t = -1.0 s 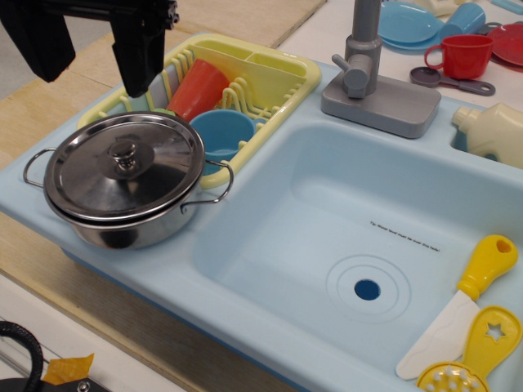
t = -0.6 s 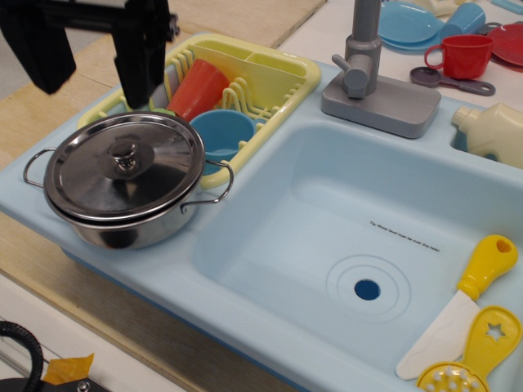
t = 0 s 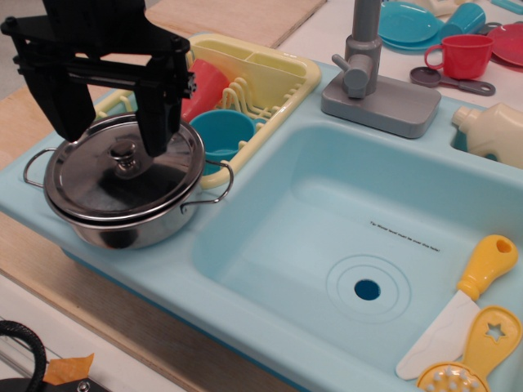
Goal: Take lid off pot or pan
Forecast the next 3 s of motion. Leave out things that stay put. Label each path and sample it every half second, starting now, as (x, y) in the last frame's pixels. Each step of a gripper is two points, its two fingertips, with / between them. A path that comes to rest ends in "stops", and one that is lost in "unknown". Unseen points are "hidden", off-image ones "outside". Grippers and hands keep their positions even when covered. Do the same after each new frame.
steel pot lid: (124, 167) (123, 167) (123, 167) (150, 164) (268, 167) (312, 205) (308, 229)
black robot gripper: (73, 140)/(155, 155) (90, 155)/(142, 165) (108, 171)/(128, 175) (134, 169)/(156, 173) (251, 171)/(274, 175) (295, 210)/(317, 214) (292, 234)/(312, 238)

